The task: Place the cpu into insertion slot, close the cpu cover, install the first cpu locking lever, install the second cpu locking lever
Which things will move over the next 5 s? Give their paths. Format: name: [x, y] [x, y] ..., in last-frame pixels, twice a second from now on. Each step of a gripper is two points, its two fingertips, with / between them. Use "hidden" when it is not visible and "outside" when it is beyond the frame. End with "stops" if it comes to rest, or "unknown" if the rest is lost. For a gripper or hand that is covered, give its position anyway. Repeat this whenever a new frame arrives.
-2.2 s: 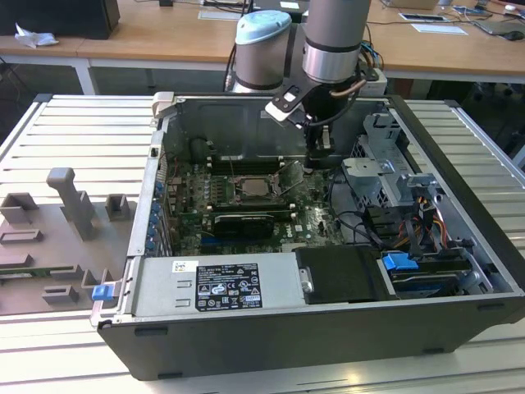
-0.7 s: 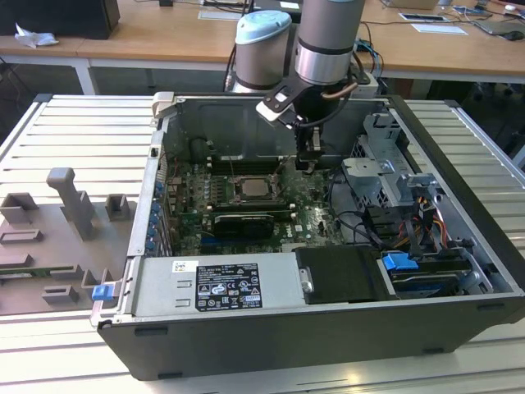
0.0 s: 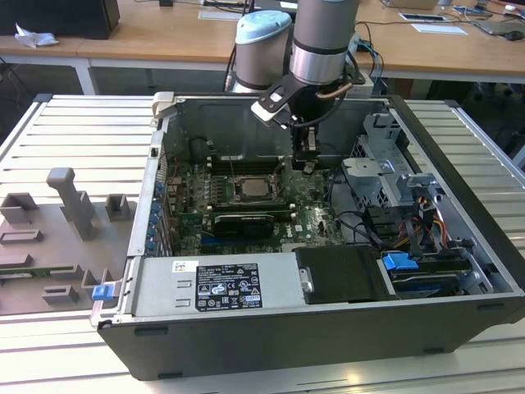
metal CPU socket cover: [278, 174] [276, 173] [274, 173] [272, 173] [268, 177] [264, 180] [260, 184] [256, 187] stops
gripper: [297, 169]/[297, 169] [295, 169]/[294, 169] [289, 169]/[289, 169] [285, 170]/[285, 169] [274, 171]/[274, 171] [263, 174]/[263, 174] [259, 174]/[259, 174] [257, 174]/[257, 174] [256, 174]/[256, 174] [257, 170]/[257, 169] [257, 162]/[257, 161]

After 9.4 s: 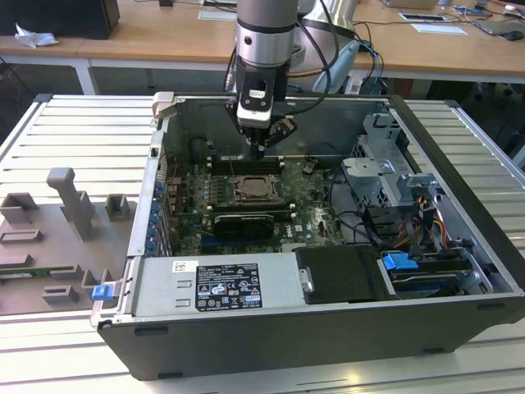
gripper: [257, 160]/[257, 160] [257, 160]/[257, 160] [257, 160]/[257, 160] [257, 160]/[257, 160] [257, 160]/[257, 160] [257, 160]/[257, 160] [257, 160]/[256, 160] [256, 160]/[256, 160] [242, 161]/[242, 161] [228, 162]/[228, 162] [222, 162]/[222, 162]

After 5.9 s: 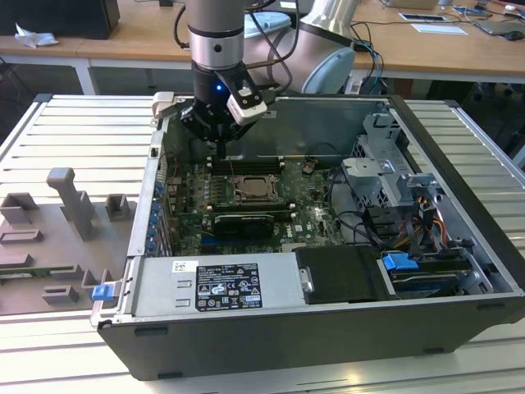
metal CPU locking lever: [232, 167] [236, 168] [241, 168] [245, 169] [249, 169] stops
gripper: [221, 158]/[221, 158] [223, 158]/[223, 158] [229, 158]/[229, 158] [241, 159]/[241, 159] [253, 159]/[252, 159] [253, 157]/[252, 157] [252, 159]/[252, 159] [252, 160]/[252, 160] [254, 162]/[254, 162] [255, 165]/[255, 165] [258, 167]/[257, 167]

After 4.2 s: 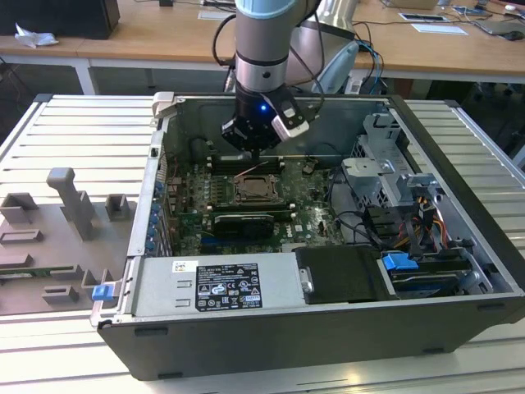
gripper: [254, 164]/[254, 164] [256, 166]/[256, 166] [259, 168]/[258, 168] [260, 170]/[260, 170] [260, 172]/[260, 172] stops

